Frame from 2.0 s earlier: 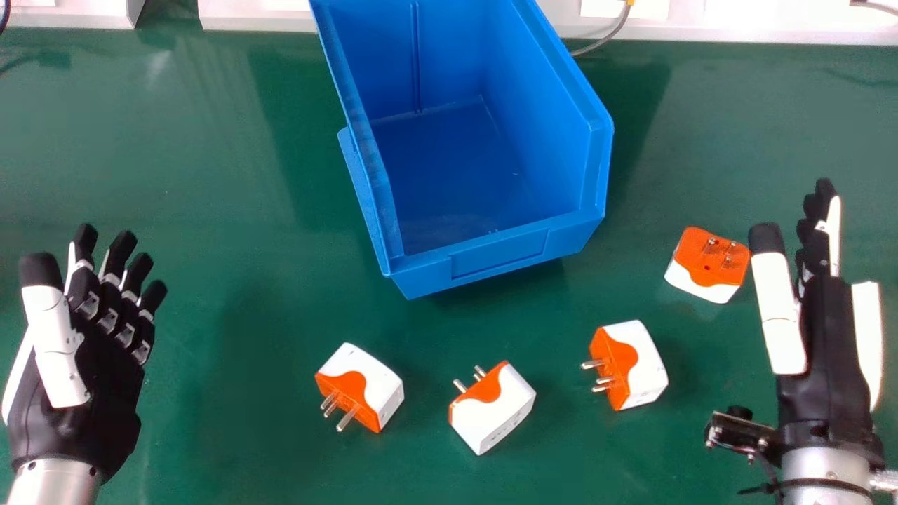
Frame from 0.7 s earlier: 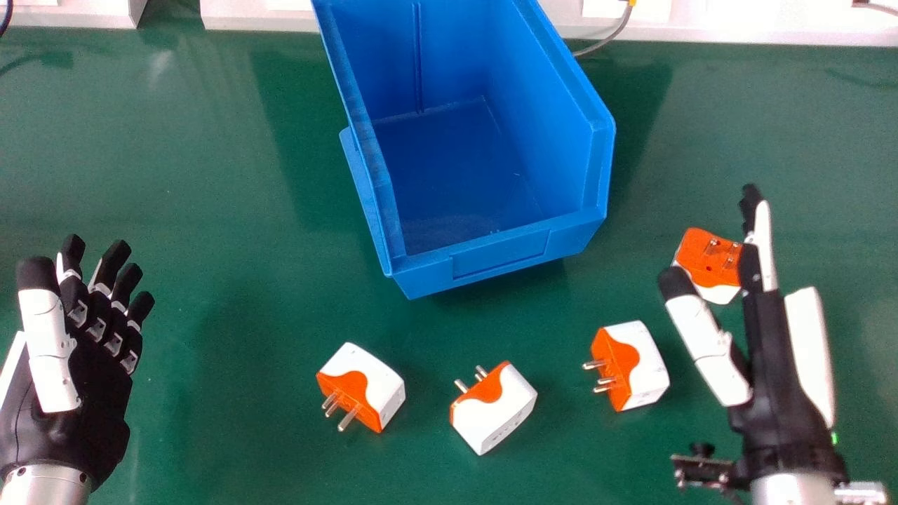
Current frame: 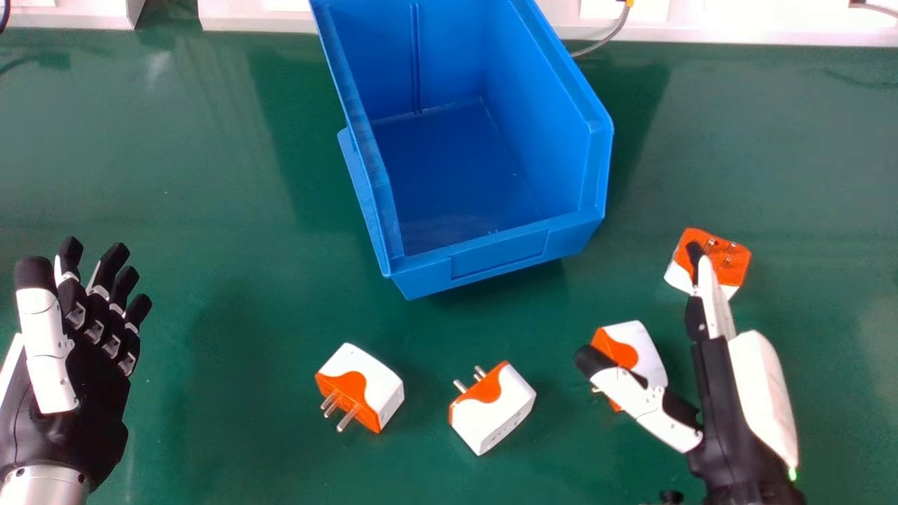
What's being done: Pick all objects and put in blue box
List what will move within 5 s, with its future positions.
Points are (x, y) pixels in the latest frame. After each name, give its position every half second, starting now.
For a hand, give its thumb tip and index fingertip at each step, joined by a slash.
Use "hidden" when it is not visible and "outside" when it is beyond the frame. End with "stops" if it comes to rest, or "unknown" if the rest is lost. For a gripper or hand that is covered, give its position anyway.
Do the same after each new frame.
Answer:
orange and white plug adapter: (627, 365) (627, 365) (627, 365) (627, 365) (631, 367) (636, 369) (640, 372) (620, 293) (552, 174) (475, 94) (448, 79)
left robot hand: (32, 264)/(70, 243) (29, 267)/(70, 245) (20, 267)/(62, 244) (14, 265)/(56, 241) (14, 264)/(56, 241) (14, 262)/(55, 240) (14, 261)/(55, 240) (15, 257)/(56, 239) (18, 252)/(58, 234) (24, 250)/(64, 232) (32, 248)/(70, 229)
right robot hand: (582, 355)/(693, 247) (570, 380)/(676, 274) (560, 383)/(651, 278) (558, 391)/(636, 288) (571, 398)/(635, 303) (583, 404)/(635, 317) (595, 411)/(634, 332) (574, 342)/(612, 247) (510, 233)/(544, 123) (441, 153)/(467, 46) (424, 139)/(442, 35)

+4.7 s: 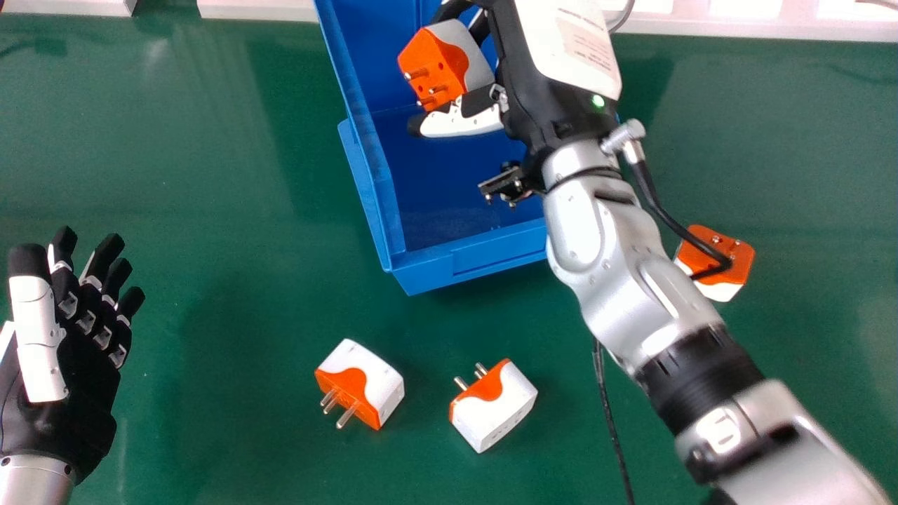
orange and white plug adapter: (445, 66) (453, 88) (459, 107) (457, 136) (454, 184) (453, 203) stops
left robot hand: (27, 250)/(66, 231) (32, 248)/(70, 228) (33, 246)/(72, 226) (38, 242)/(77, 221) (45, 236)/(82, 215) (40, 244)/(77, 223) (28, 252)/(65, 234) (22, 252)/(63, 234) (20, 247)/(59, 230) stops
right robot hand: (414, 125)/(436, 20) (432, 147)/(449, 46) (443, 164)/(457, 68) (425, 152)/(454, 60) (381, 101)/(455, 17) (428, 140)/(527, 0) (575, 276)/(695, 91) (679, 309)/(797, 161) (692, 290)/(763, 168) (686, 296)/(732, 192) (682, 311)/(718, 217)

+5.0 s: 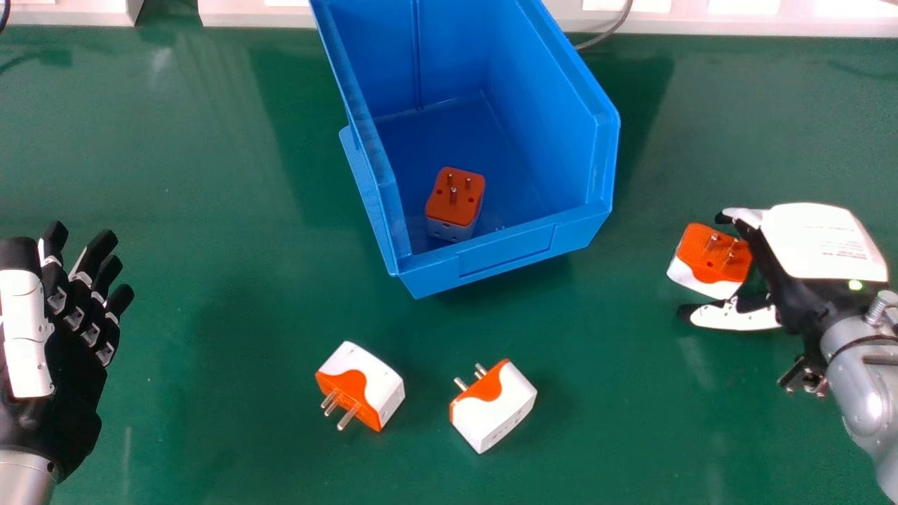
orange and white plug adapter: (707, 265) (707, 265) (704, 260) (702, 255) (700, 250) (691, 257) (673, 281) (656, 278) (571, 185) (485, 97) (456, 77)
left robot hand: (17, 244)/(58, 227) (14, 245)/(55, 229) (14, 243)/(53, 226) (13, 242)/(53, 225) (13, 241)/(52, 224) (13, 240)/(53, 223) (15, 239)/(55, 222) (17, 236)/(56, 220) (21, 231)/(62, 217) (29, 230)/(70, 215) (31, 233)/(72, 217)
right robot hand: (682, 311)/(718, 217) (681, 310)/(721, 219) (676, 304)/(713, 209) (676, 290)/(718, 215) (676, 275)/(722, 221) (667, 277)/(717, 234) (645, 303)/(696, 257) (624, 299)/(681, 250) (542, 213)/(600, 154) (456, 119)/(511, 67) (435, 69)/(483, 42)

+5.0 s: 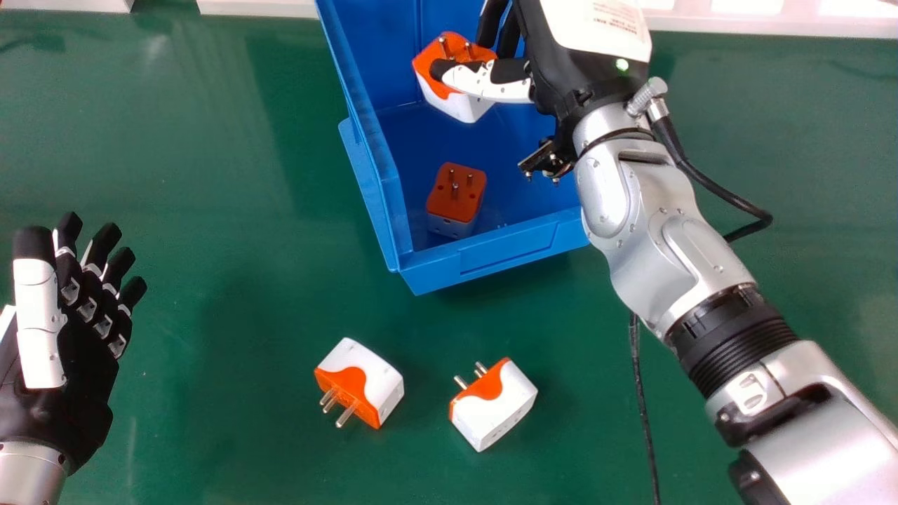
orange and white plug adapter: (453, 203) (432, 215) stops
orange and white plug adapter: (456, 77) (471, 101) (463, 109) stops
right robot hand: (435, 69)/(483, 42) (413, 43)/(497, 35) (408, 36)/(491, 25) (434, 155)/(502, 99) (469, 306)/(516, 195) (459, 382)/(494, 267) (451, 443)/(475, 324) (449, 442)/(469, 324) (447, 441)/(464, 324) (456, 446)/(471, 341) (473, 455)/(484, 364)

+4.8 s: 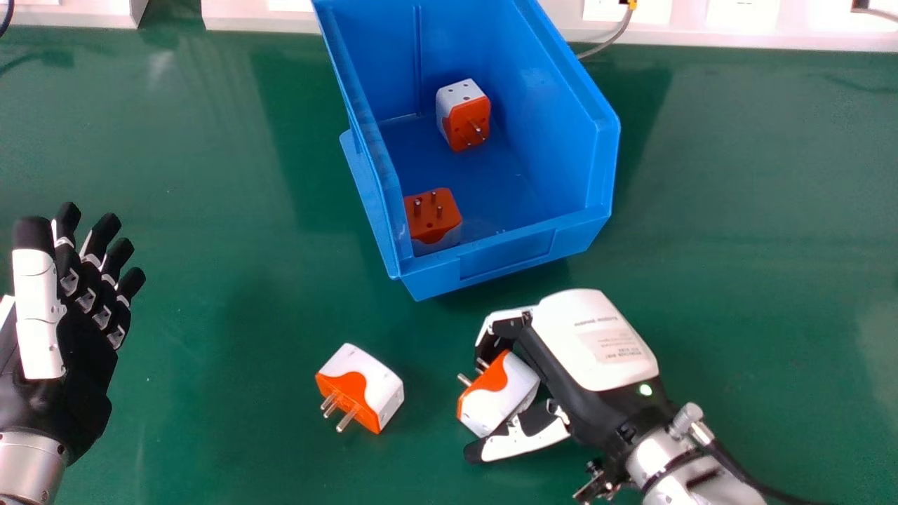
orange and white plug adapter: (498, 394) (502, 400) (506, 278) (491, 154) (471, 65) (477, 126) (467, 132) (473, 139) (492, 144) stops
left robot hand: (32, 223)/(70, 208) (35, 222)/(73, 206) (44, 217)/(79, 202) (50, 216)/(81, 201) (52, 219)/(81, 203) (49, 223)/(79, 208) (54, 220)/(84, 202) (58, 217)/(89, 199) (59, 217)/(90, 199) (56, 221)/(85, 204) (56, 221)/(82, 205)
right robot hand: (470, 452)/(483, 362) (477, 460)/(487, 368) (472, 343)/(489, 239) (459, 221)/(475, 115) (453, 130)/(459, 29) (471, 187)/(466, 95) (459, 191)/(454, 102) (436, 181)/(437, 64) (422, 178)/(439, 12) (451, 284)/(472, 111) (452, 434)/(449, 261)

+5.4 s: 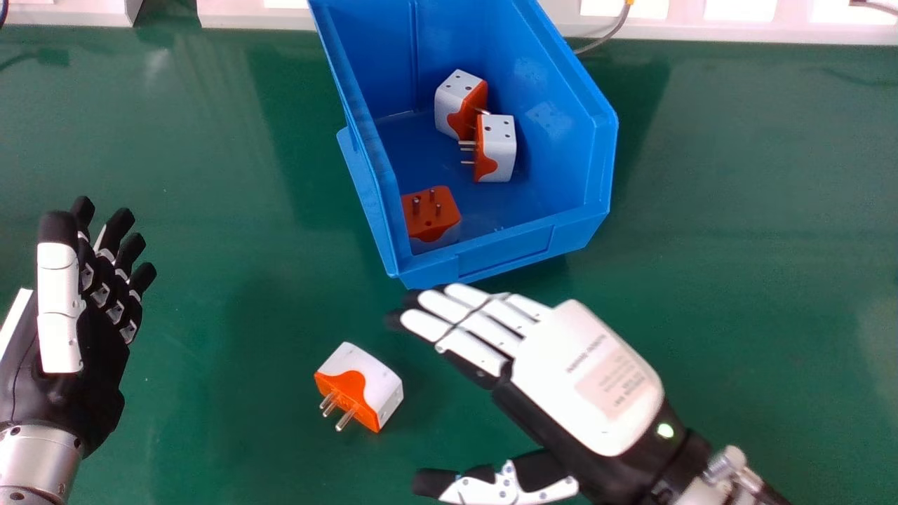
orange and white plug adapter: (359, 386) (359, 386) (359, 386) (359, 385) (358, 383) (357, 381) (367, 381) (425, 339) (493, 267) (483, 186) (472, 105)
left robot hand: (58, 217)/(84, 202) (63, 213)/(89, 196) (61, 212)/(87, 195) (58, 215)/(85, 200) (56, 213)/(83, 195) (54, 210)/(82, 190) (55, 207)/(86, 188) (58, 205)/(88, 189) (61, 204)/(89, 189) (67, 205)/(94, 189) (72, 206)/(99, 189)
right robot hand: (418, 483)/(390, 320) (344, 481)/(283, 322) (336, 477)/(273, 338) (352, 470)/(299, 350) (354, 463)/(309, 353) (355, 456)/(318, 356) (370, 454)/(331, 357) (415, 412)/(387, 310) (466, 341)/(454, 229) (465, 256)/(452, 148) (465, 171)/(449, 67)

